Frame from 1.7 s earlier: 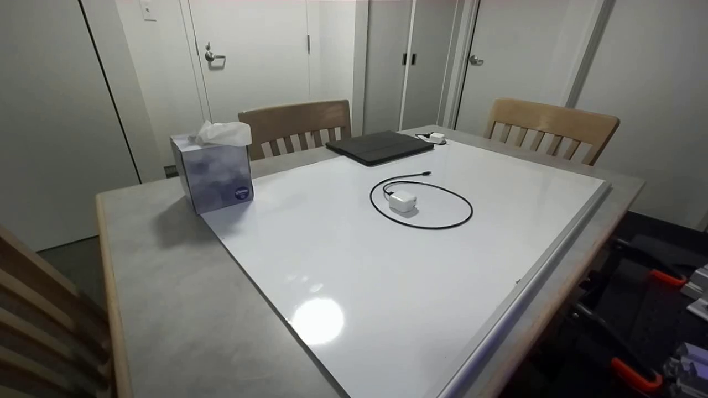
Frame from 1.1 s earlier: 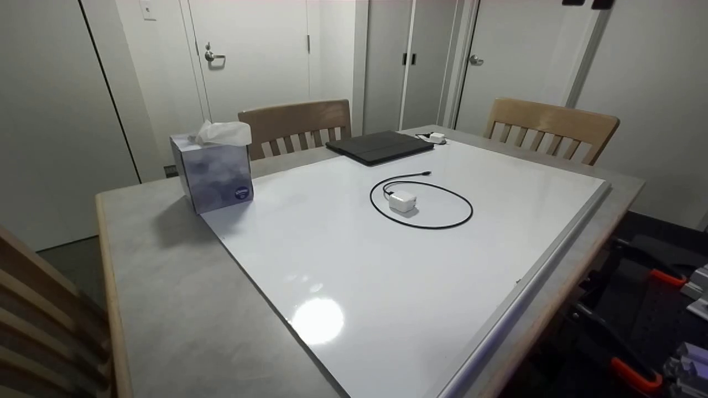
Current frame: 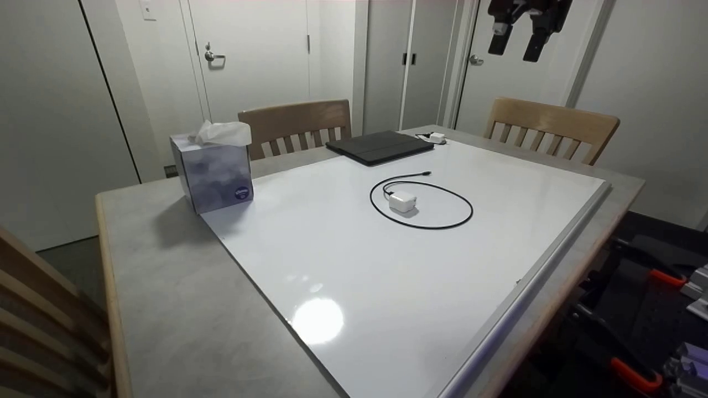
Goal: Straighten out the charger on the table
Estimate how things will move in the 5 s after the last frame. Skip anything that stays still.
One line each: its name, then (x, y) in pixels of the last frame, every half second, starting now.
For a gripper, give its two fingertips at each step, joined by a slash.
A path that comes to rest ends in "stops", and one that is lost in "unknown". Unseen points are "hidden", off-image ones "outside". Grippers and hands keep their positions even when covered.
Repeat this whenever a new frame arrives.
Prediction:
gripper: (527, 59)/(497, 53) (519, 59)/(478, 52) (501, 85)/(455, 74) (485, 105)/(444, 93) (460, 131)/(424, 121) (451, 156)/(417, 147) (455, 162)/(422, 153) (448, 163)/(418, 152) (441, 166)/(415, 152) (442, 165)/(420, 151) (449, 167)/(426, 155)

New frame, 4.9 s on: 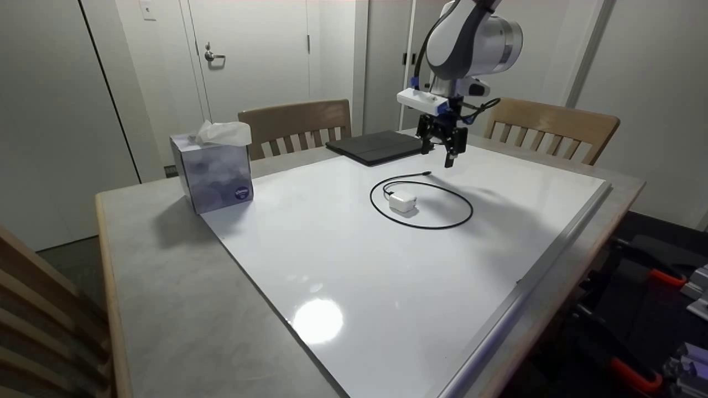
gripper: (448, 166)/(425, 154) (451, 176)/(427, 165) (450, 181)/(426, 170) (443, 177)/(421, 165) (442, 180)/(420, 170) (433, 176)/(423, 170) (428, 174)/(427, 173) (425, 174)/(423, 173) (427, 175)/(425, 174) (414, 179)/(412, 178) (387, 183)/(385, 183)

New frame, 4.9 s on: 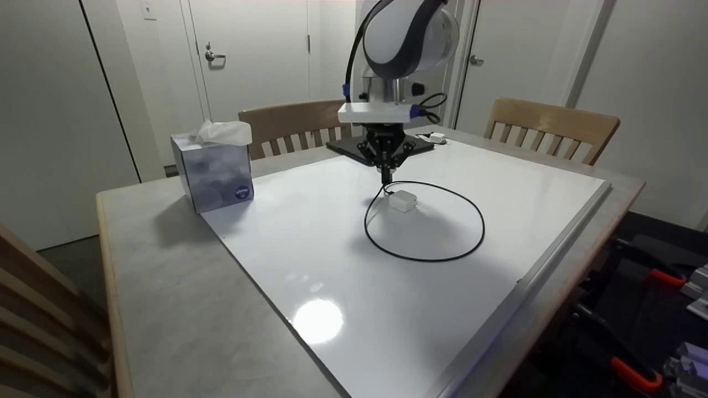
white charger with black cable: (416, 214) (419, 220) (421, 226) (421, 227) (420, 232) (416, 236) (414, 236) (408, 234) (394, 229) (384, 230) (382, 231)
gripper: (389, 183)/(386, 183) (385, 184)/(382, 184) (367, 199)/(364, 199) (363, 200)/(360, 201) (338, 209)/(335, 210) (313, 229)/(311, 230) (312, 231)/(309, 232) (285, 238)/(283, 240) (251, 237)/(250, 239) (219, 256)/(218, 259) (230, 232)/(222, 253)

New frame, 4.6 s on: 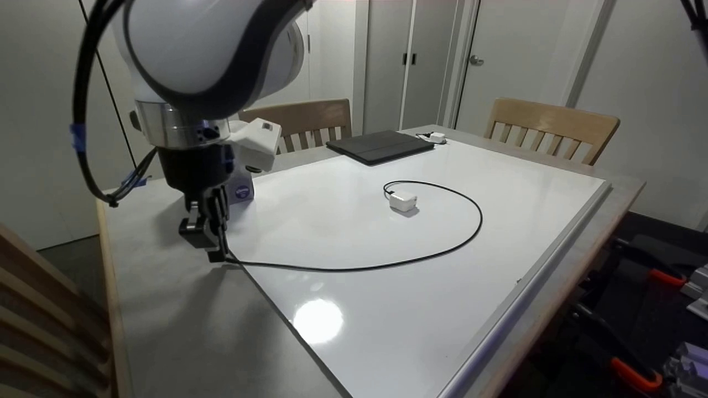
gripper: (219, 254)/(218, 260) (235, 226)/(223, 250) (274, 190)/(241, 219) (330, 174)/(295, 198) (361, 173)/(329, 196) (388, 179)/(354, 202) (408, 183)/(372, 204) (410, 186)/(370, 203) (406, 185)/(370, 200) (417, 184)/(382, 200) (413, 181)/(384, 197)

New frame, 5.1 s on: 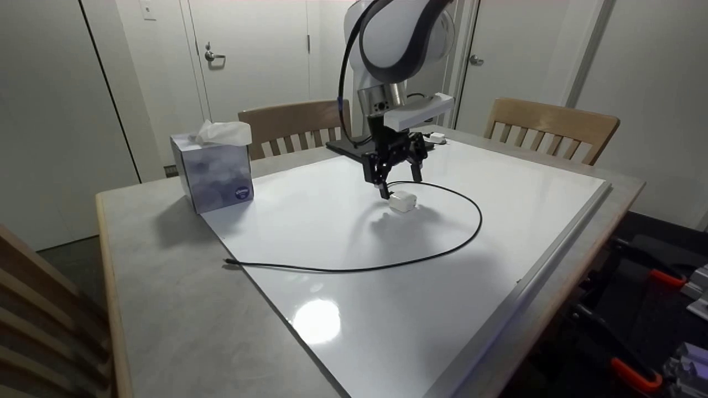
gripper: (415, 181)/(387, 198) (429, 190)/(401, 202) (415, 191)/(387, 202) (414, 196)/(386, 208) (407, 205)/(391, 211) (400, 203)/(381, 206) (399, 203)/(380, 207) (388, 185)/(368, 185) (398, 174)/(379, 170) (396, 172)/(377, 168) (412, 152)/(398, 145)

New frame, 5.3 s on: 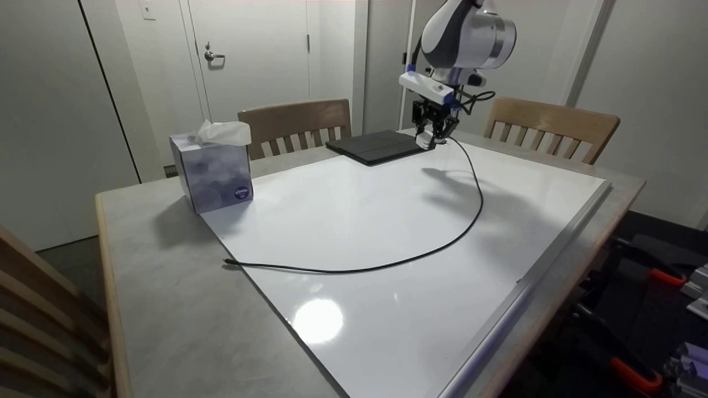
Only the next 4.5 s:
gripper: (432, 148)/(420, 141) (439, 148)/(428, 140) (450, 149)/(444, 142) (452, 151)/(450, 143) (462, 146)/(466, 139) (486, 145)/(493, 140) (483, 146)/(492, 141) (499, 147)/(512, 146) (498, 147)/(517, 148) (497, 140)/(523, 138)

